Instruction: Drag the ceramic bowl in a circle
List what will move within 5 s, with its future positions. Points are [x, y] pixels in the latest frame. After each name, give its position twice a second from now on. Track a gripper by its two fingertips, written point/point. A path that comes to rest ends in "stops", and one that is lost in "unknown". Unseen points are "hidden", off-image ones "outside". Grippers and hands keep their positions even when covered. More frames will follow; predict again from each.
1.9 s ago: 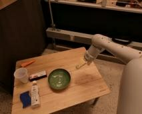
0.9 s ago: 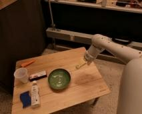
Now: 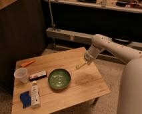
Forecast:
green ceramic bowl: [59, 79] [59, 79] [59, 79] [59, 79] [59, 79] [59, 79] [59, 79] [59, 79] [55, 83] [54, 84] [54, 84]
robot's right gripper: [77, 68]/[86, 64] [72, 64]/[81, 62] [67, 66]/[77, 63] [65, 70]/[75, 66] [59, 73]/[69, 68] [58, 74]/[67, 70] [59, 75]/[67, 71] [60, 76]/[66, 73] [62, 76]/[63, 75] [60, 77]/[65, 75] [59, 78]/[66, 75]

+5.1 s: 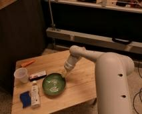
green ceramic bowl: [54, 84] [54, 84] [53, 85] [51, 87] [51, 87] [51, 87] [54, 79] [61, 70] [70, 72] [72, 78] [73, 85]
robot's right gripper: [59, 78]/[66, 75] [58, 79]/[64, 75] [57, 80]/[62, 77] [57, 81]/[61, 78] [56, 82]/[60, 79] [58, 79]/[58, 79] [62, 68]/[63, 68] [70, 65]/[71, 65] [83, 68]/[83, 68] [85, 71]/[85, 71] [81, 78]/[82, 77]

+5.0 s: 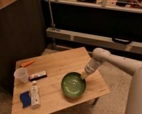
green ceramic bowl: [73, 85] [67, 86] [60, 85] [61, 81] [63, 76] [67, 72] [74, 75] [76, 83] [73, 88] [64, 90] [56, 88]
robot's right gripper: [81, 78]/[82, 77] [75, 77]/[76, 77] [66, 76]/[67, 76] [61, 72]/[61, 71] [64, 69]/[65, 68] [76, 67]/[77, 67] [83, 70]/[83, 69] [84, 78]/[84, 77] [80, 79]/[80, 79] [68, 80]/[69, 79] [60, 77]/[61, 76]

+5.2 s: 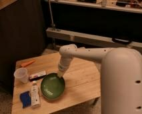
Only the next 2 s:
green ceramic bowl: [53, 86] [52, 80] [56, 75] [63, 75] [70, 77]
robot's right gripper: [58, 75]/[59, 75] [57, 69]/[58, 69] [63, 68]/[64, 68] [75, 67]/[76, 67] [80, 71]/[80, 70]

